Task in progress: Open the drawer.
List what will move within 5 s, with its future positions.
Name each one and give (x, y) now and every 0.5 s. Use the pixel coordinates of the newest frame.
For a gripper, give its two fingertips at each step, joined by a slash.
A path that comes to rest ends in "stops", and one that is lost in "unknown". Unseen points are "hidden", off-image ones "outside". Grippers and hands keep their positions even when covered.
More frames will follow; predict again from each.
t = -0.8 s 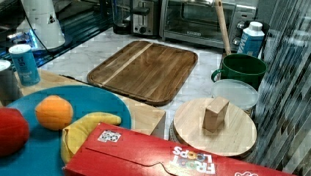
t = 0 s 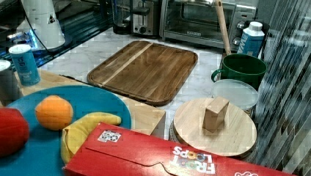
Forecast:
wooden drawer with black handle: (81, 125) (81, 125) (81, 125) (81, 125) (81, 125) (81, 125) (81, 125) (81, 125) (81, 125) (83, 123) (94, 112)
robot gripper: outside (126, 12)/(144, 16) (121, 25)/(140, 25) (118, 44)/(137, 40) (114, 63)/(134, 55) (109, 81)/(130, 70) (100, 94)/(121, 84) (98, 100)/(119, 91) (100, 100)/(122, 93) (105, 98)/(128, 92) (120, 86)/(141, 83)

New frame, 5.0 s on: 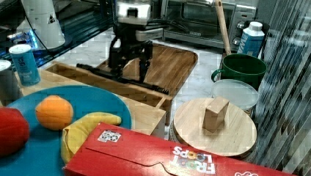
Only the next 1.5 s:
wooden drawer with black handle: (94, 112) (117, 89) (122, 85) (122, 85)
robot gripper: (120, 86)/(141, 83) (141, 67)/(156, 65) (145, 64)/(158, 61) (145, 64)/(157, 61)

